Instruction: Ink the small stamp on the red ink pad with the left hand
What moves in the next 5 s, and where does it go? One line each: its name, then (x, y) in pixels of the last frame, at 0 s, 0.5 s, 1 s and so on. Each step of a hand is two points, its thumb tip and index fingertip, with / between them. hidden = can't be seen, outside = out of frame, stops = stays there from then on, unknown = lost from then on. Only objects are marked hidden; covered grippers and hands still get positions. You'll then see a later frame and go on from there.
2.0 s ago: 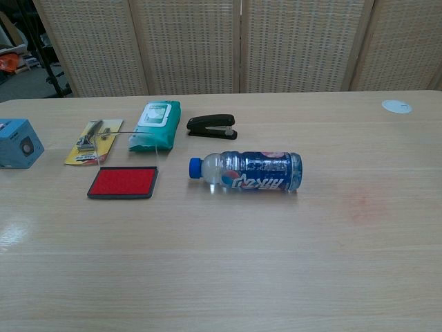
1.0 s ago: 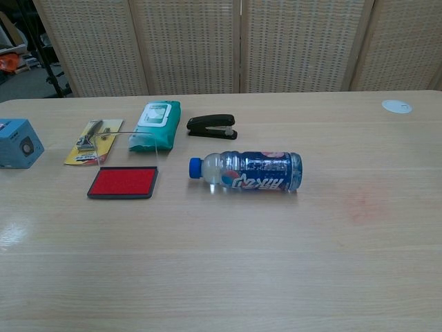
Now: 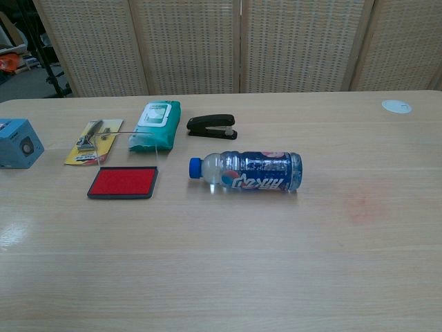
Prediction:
small white stamp with red base: hidden hidden hidden hidden hidden hidden (37, 164) (104, 152) (109, 164) (113, 171) (114, 173)
left robot hand: outside outside outside outside outside outside (19, 160)/(26, 149) (93, 146)/(97, 136) (101, 158)/(106, 149) (105, 166)/(109, 157) (106, 170)/(111, 160)

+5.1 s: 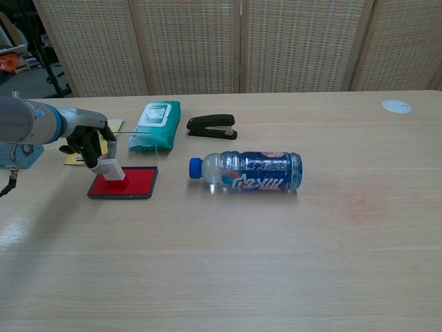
small white stamp with red base: (114, 174) (114, 174) (113, 173) (102, 166) (70, 161) (20, 182) (11, 191) (17, 196) (19, 195) (22, 196) (22, 198)
left robot hand: (106, 170)/(111, 160) (106, 172)/(112, 161) (105, 171)/(110, 159) (93, 162)/(98, 152) (60, 157)/(66, 147) (9, 179)/(17, 169) (1, 188)/(6, 177) (3, 192)/(11, 182) (7, 188)/(18, 180) (9, 187)/(23, 179) (11, 190)/(27, 184)

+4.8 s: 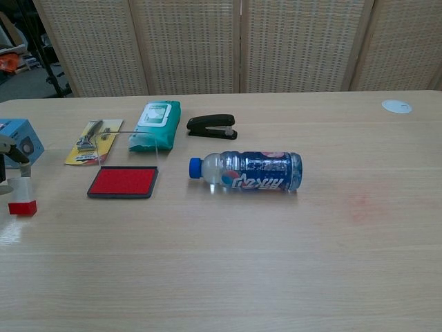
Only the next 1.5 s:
small white stamp with red base: (22, 196) (21, 200) (14, 205) (14, 205)
left robot hand: (11, 189)/(26, 180) (10, 191)/(27, 188) (4, 179)/(24, 170) (0, 135)/(31, 107)

